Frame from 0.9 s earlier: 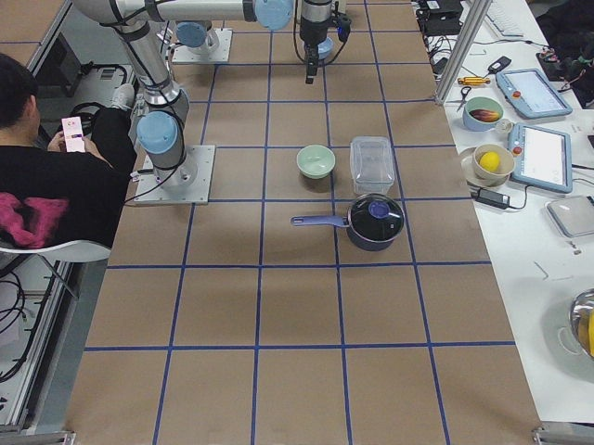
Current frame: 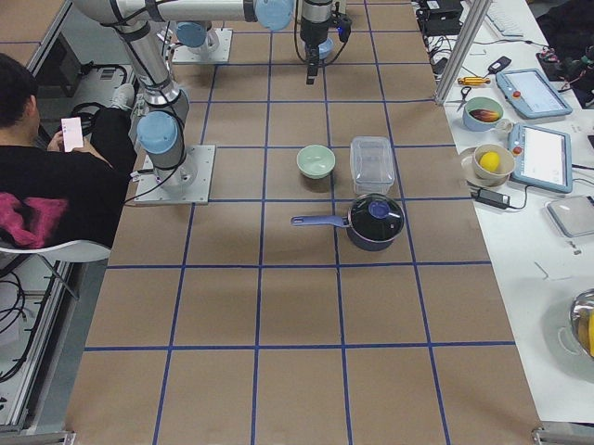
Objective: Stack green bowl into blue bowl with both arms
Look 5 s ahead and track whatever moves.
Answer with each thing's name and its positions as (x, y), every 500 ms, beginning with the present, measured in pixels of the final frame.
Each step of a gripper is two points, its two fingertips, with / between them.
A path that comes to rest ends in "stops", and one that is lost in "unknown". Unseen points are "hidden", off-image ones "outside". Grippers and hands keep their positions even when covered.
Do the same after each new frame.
green bowl: (316, 162) (316, 162) (316, 162) (316, 162) (316, 162) (316, 162) (316, 162) (319, 157) (325, 146) (329, 128) (330, 101)
blue bowl: (318, 47) (318, 47) (318, 47) (319, 49) (321, 60) (324, 76) (326, 87) (327, 93) (327, 95) hidden hidden
left gripper: outside outside (319, 55)/(319, 50) (320, 57)/(320, 53) (323, 68)/(323, 66) (327, 85)/(327, 82) (329, 97)/(329, 93) (338, 79)/(338, 74) (345, 57)/(345, 53) outside outside
right gripper: (310, 84)/(312, 80) (318, 121)/(319, 116) (326, 159)/(325, 153) (327, 179)/(327, 173) (325, 187)/(325, 179) (323, 187)/(323, 180) (322, 183)/(322, 179) (325, 176)/(325, 174) (330, 166)/(330, 163) (335, 146)/(335, 143) (336, 116)/(336, 113)

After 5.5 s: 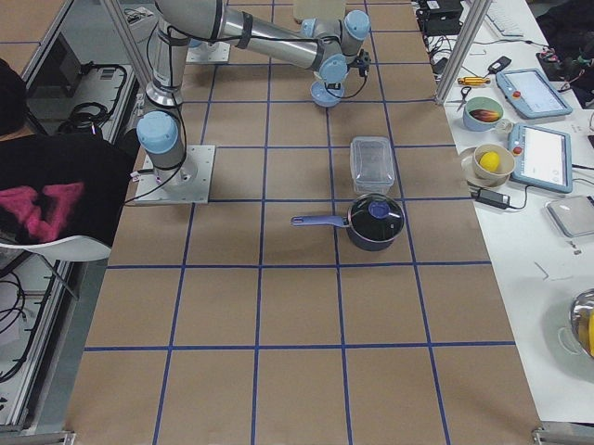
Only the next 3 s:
green bowl: (330, 73) (329, 81) (328, 89) stops
right gripper: (338, 84)/(338, 82) (336, 92)/(336, 89) (334, 99)/(334, 96) (333, 97)/(333, 92) (328, 94)/(329, 88) (319, 90)/(320, 85) (310, 87)/(312, 82)

